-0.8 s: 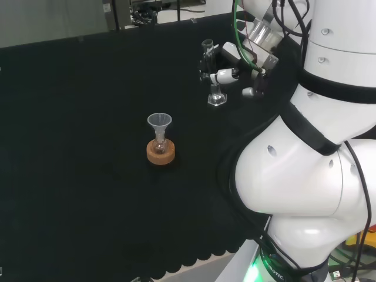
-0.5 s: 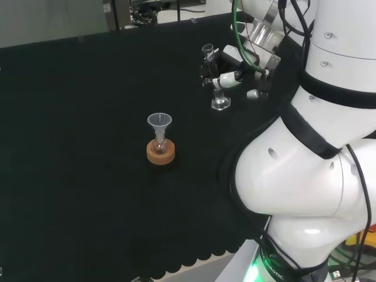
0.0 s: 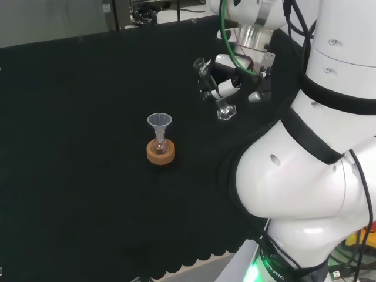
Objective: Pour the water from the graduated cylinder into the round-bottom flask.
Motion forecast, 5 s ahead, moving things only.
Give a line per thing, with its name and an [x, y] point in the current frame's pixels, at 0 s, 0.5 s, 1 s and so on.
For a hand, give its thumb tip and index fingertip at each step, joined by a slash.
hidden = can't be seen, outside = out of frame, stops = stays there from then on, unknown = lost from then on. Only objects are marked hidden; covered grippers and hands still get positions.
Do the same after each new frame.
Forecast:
glass graduated cylinder: [213, 88] [210, 99] [204, 105] [200, 109] [197, 110] [201, 109] [202, 109] [199, 107] [198, 106] [197, 104] [197, 102]
white and black robot hand: [207, 97]/[200, 82] [204, 107]/[197, 94] [198, 114]/[192, 101] [194, 119]/[187, 107] [194, 122]/[186, 110] [198, 120]/[188, 110] [199, 121]/[188, 110] [196, 120]/[185, 110] [196, 119]/[184, 109] stops

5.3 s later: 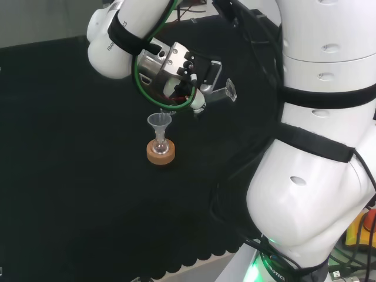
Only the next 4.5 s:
glass graduated cylinder: [197, 100] [197, 99] [193, 100] [188, 100] [185, 97] [183, 94] [204, 77] [225, 60] [206, 61] [178, 66]
white and black robot hand: [196, 116]/[184, 106] [196, 115]/[183, 105] [192, 115]/[180, 105] [187, 116]/[175, 105] [184, 113]/[173, 101] [180, 109]/[170, 96] [200, 92]/[191, 78] [219, 75]/[212, 59] [201, 75]/[194, 59] [175, 79]/[166, 64]

